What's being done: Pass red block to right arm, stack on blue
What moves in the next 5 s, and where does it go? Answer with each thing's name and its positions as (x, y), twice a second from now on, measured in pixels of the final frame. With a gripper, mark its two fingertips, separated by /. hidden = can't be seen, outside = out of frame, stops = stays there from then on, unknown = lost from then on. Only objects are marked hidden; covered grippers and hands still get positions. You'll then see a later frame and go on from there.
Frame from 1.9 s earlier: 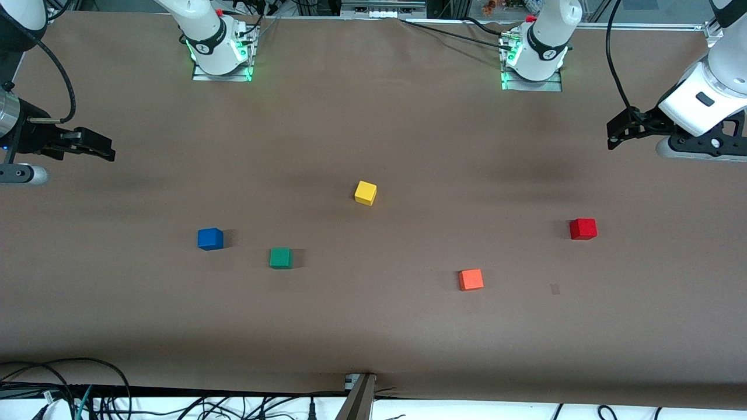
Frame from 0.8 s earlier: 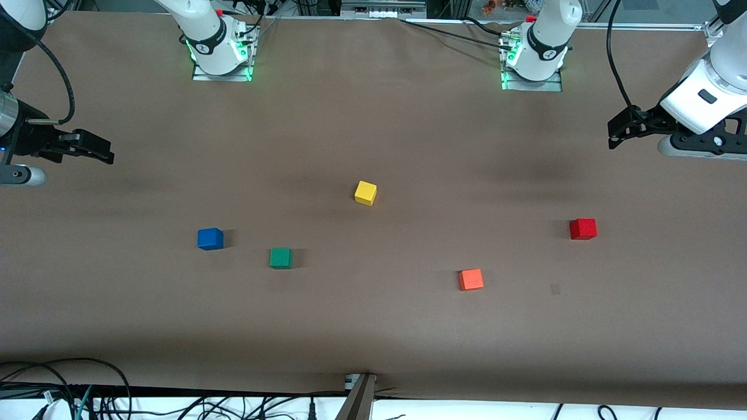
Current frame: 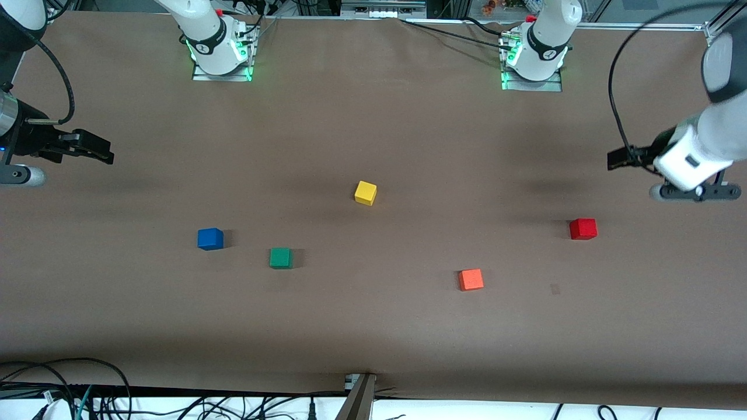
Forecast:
red block: (582, 229) (582, 229) (582, 229) (581, 229) (580, 229) (576, 232) (545, 235) (492, 226) (439, 218) (393, 209) (370, 209)
robot's left gripper: (609, 166)/(652, 166) (597, 215)/(632, 216) (577, 225)/(609, 228) (566, 227)/(597, 231) (567, 230)/(585, 233) (570, 232)/(588, 238) (535, 232)/(550, 243) (488, 225)/(500, 241) (430, 210)/(437, 229) (382, 199)/(385, 221) (362, 200)/(363, 221)
robot's right gripper: (63, 159)/(110, 160) (64, 159)/(110, 160) (72, 163)/(118, 164) (78, 167)/(123, 168) (79, 167)/(123, 168) (80, 168)/(124, 168) (109, 174)/(148, 173) (180, 190)/(207, 187) (228, 198)/(243, 196) (276, 206)/(280, 205) (318, 209)/(320, 209)

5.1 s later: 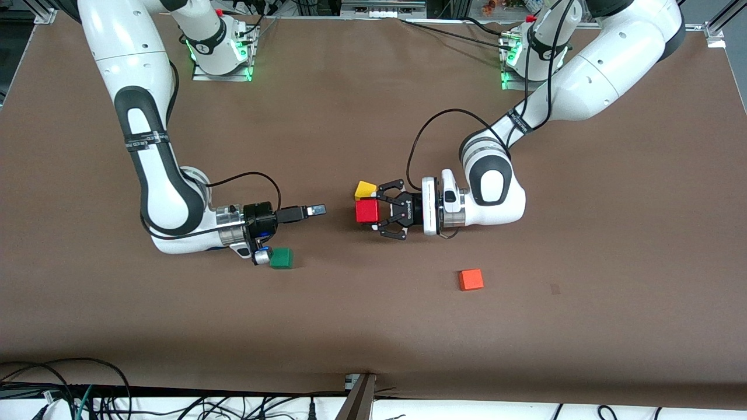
red block: (366, 210) (353, 204) (349, 203) (346, 206) (338, 210) (312, 218) (259, 233) (214, 241) (201, 238) stops
robot's left gripper: (361, 202)/(362, 223) (344, 194)/(345, 216) (343, 195)/(344, 217) (343, 195)/(343, 217) (342, 184)/(342, 218) (350, 185)/(349, 223) (399, 194)/(394, 231) (444, 187)/(437, 222) (473, 173)/(479, 205) (535, 161)/(560, 189) (575, 142)/(617, 154)
robot's right gripper: (323, 208)/(325, 208) (335, 209)/(337, 208) (346, 205)/(349, 203) (350, 204)/(352, 203) (350, 205)/(352, 204) (313, 220)/(317, 217) (250, 238)/(262, 232) (202, 247)/(221, 240) (187, 239)/(209, 234) stops

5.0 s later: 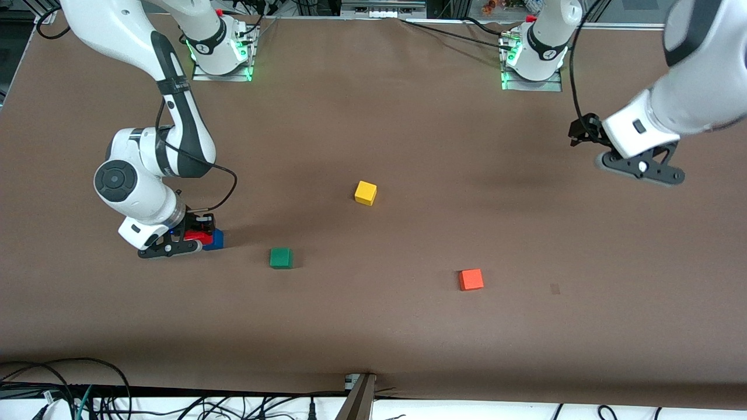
robot's left gripper: (574, 142)/(618, 154) (608, 156)/(654, 160) (621, 158)/(668, 160) (610, 149)/(656, 151) (604, 150)/(651, 154) stops
robot's right gripper: (187, 235)/(208, 233) (190, 235)/(210, 233) (190, 235)/(210, 233) (190, 235)/(210, 233) (183, 236)/(214, 234) (182, 237)/(215, 234) (175, 245)/(210, 242) (147, 225)/(186, 222) (111, 201)/(155, 199) (52, 164)/(99, 162) (43, 131)/(92, 130)

